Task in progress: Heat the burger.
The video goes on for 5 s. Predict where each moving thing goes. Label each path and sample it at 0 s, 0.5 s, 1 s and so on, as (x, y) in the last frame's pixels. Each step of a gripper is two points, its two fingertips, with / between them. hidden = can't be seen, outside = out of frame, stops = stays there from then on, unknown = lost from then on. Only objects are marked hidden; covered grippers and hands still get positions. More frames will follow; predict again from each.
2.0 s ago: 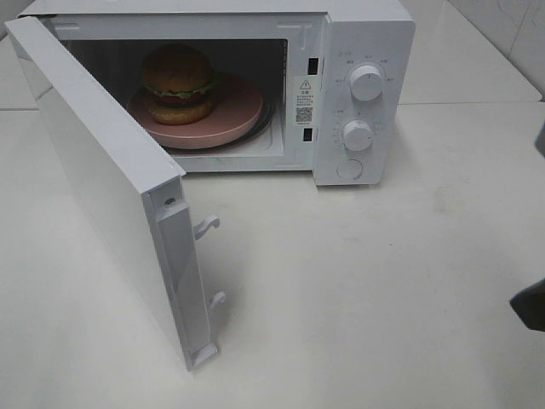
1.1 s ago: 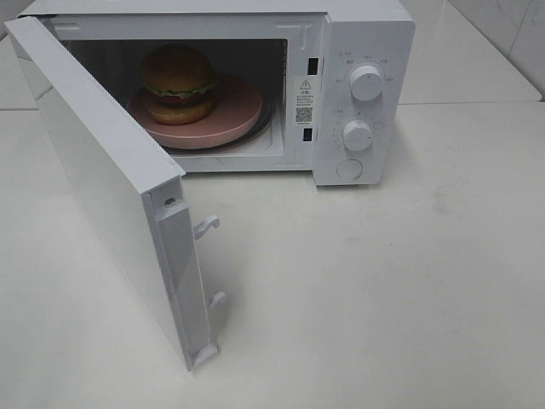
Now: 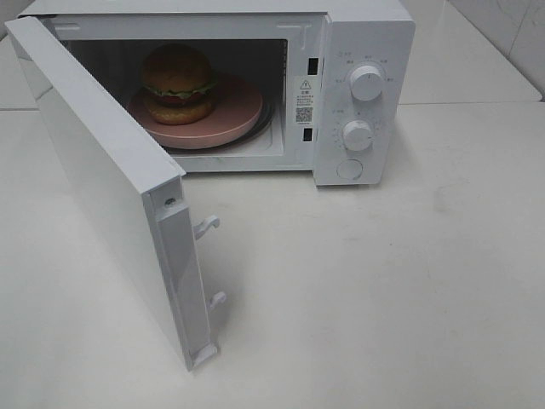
white microwave door: (111, 177) (111, 177) (111, 177) (111, 177) (111, 177) (111, 177) (111, 177) (111, 177) (114, 175) (121, 173) (127, 170)

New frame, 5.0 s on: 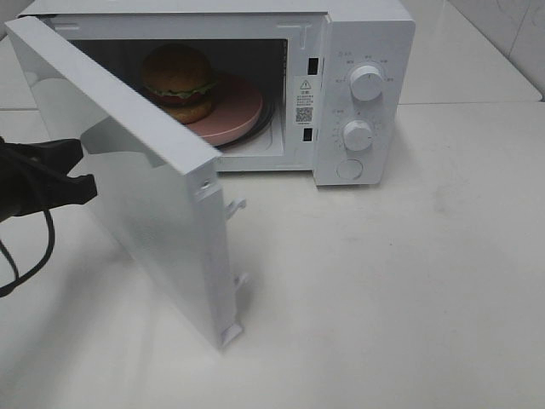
white microwave door: (127, 170) (160, 138) (181, 114) (181, 109) (182, 105) stops
left gripper: (77, 144)/(82, 151) (132, 126)/(138, 132) (183, 107)/(189, 111) (223, 78)/(230, 82) (255, 82)/(263, 84) (272, 80)/(279, 83) (279, 149)/(287, 153) (243, 197)/(249, 203) (141, 213)/(143, 221) (79, 222)/(80, 232) outside

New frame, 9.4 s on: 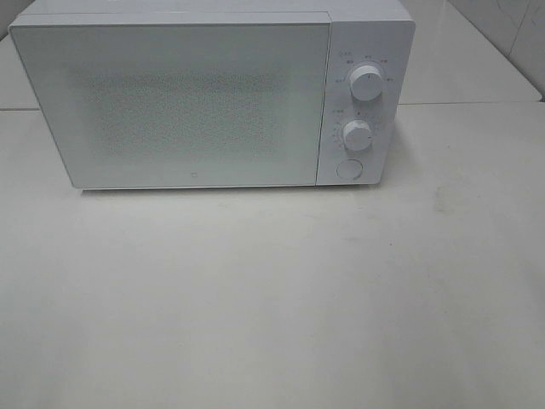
right gripper: outside (527, 94)/(543, 81) (509, 78)/(540, 60) (482, 83)/(519, 69) (449, 110)/(505, 101) (410, 141)/(483, 134) (371, 158)/(435, 155) (349, 154)/(405, 153) (339, 142)/(393, 142) (331, 136)/(385, 136) (327, 135)/(382, 135)

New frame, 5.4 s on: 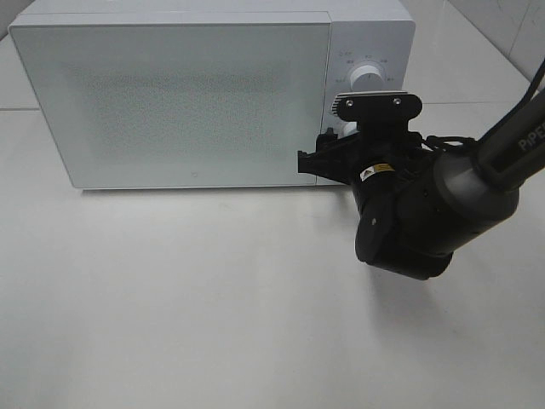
right gripper: (330, 135)/(382, 135) (336, 135)/(377, 135) (341, 135)/(374, 135) (341, 133)/(373, 138) (345, 127)/(370, 144) (353, 121)/(362, 151) (361, 120)/(353, 151) (361, 120)/(353, 151) (360, 120)/(353, 151) (356, 119)/(351, 157) (345, 124)/(352, 176)

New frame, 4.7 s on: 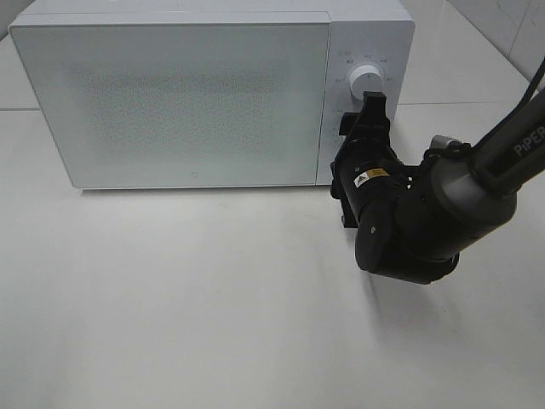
right gripper: (349, 118)/(347, 165) (342, 128)/(355, 182) (341, 146)/(376, 172) (320, 261)/(323, 228) (315, 260)/(324, 222) (335, 279)/(362, 239) (413, 302)/(458, 258) outside outside outside outside

